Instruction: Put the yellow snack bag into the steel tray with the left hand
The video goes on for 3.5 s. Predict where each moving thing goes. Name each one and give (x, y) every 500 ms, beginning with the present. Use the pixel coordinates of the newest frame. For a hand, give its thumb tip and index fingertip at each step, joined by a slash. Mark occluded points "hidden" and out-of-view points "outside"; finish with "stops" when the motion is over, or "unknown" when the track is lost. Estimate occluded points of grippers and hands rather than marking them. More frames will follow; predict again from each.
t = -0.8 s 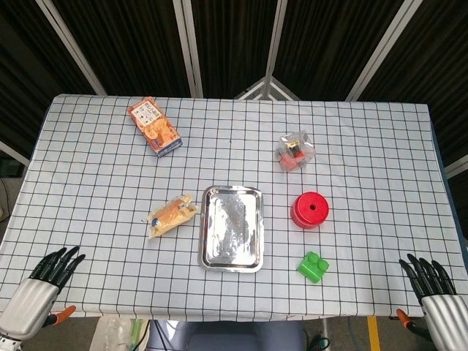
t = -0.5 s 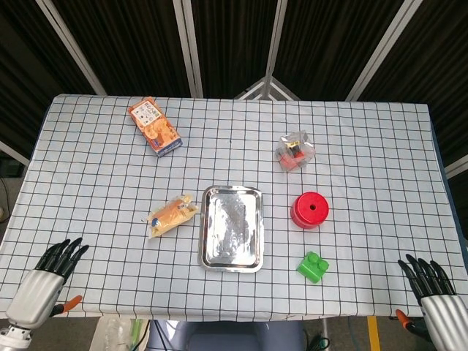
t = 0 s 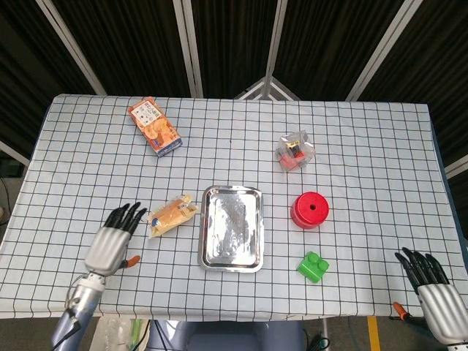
yellow snack bag: (172, 216) (172, 216) (172, 216) (170, 216) (197, 215) (221, 222) (232, 235) (232, 237)
left hand: (140, 257)/(146, 210) (175, 246)/(186, 200) (175, 234)/(184, 195) (180, 222)/(186, 199) (204, 222)/(210, 200) (223, 232)/(235, 200) (211, 252)/(230, 204) (183, 257)/(200, 211)
right hand: (395, 303)/(396, 254) (400, 301)/(403, 251) (405, 300)/(409, 251) (406, 300)/(409, 250) (407, 300)/(412, 250) (411, 300)/(417, 250) (413, 301)/(420, 251) (409, 304)/(416, 254)

